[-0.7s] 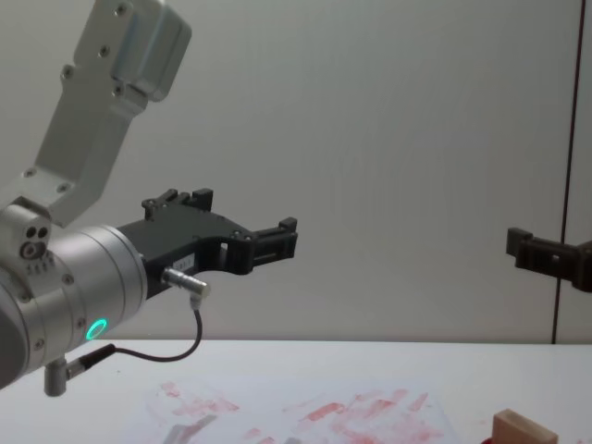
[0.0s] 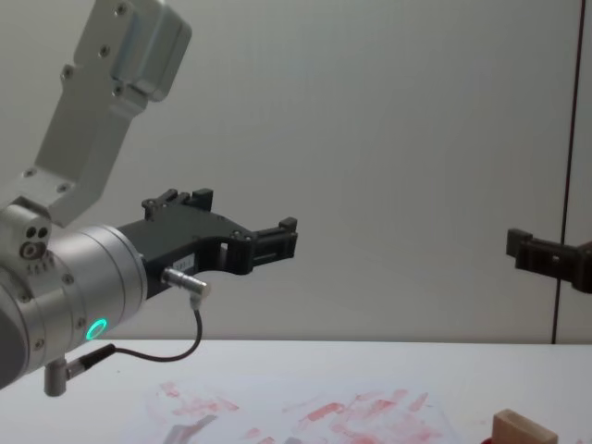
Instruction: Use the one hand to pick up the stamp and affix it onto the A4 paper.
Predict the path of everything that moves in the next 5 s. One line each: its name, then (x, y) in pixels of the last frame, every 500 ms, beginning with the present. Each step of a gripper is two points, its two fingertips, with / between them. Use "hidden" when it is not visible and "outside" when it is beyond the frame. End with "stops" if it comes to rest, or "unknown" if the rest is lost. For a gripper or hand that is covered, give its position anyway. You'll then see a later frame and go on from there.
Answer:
wooden block stamp: (524, 439) (524, 439) (524, 439) (524, 439) (524, 439) (523, 435) (521, 429) (487, 379) (462, 389) (436, 399) (430, 420)
robot's right gripper: (508, 243)/(590, 228) (503, 291)/(579, 272) (495, 358)/(565, 330) (489, 403)/(555, 370) (484, 436)/(545, 402) (493, 442)/(527, 425) (499, 427)/(514, 420) (466, 377)/(481, 370) (430, 369)/(445, 363) (417, 394)/(432, 387) (412, 417)/(427, 410)

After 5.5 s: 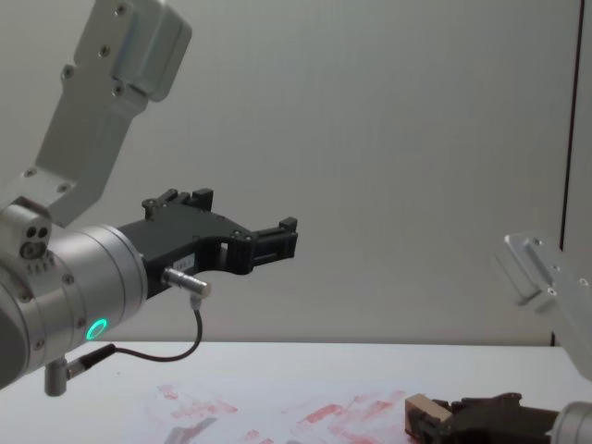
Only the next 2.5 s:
wooden block stamp: (428, 424) (444, 399) (477, 370) (507, 385) (520, 407) (533, 430)
robot's right gripper: (412, 423)/(426, 416) (421, 390)/(436, 384) (458, 358)/(473, 352) (495, 384)/(510, 377) (515, 413)/(530, 406) (511, 437)/(539, 423)

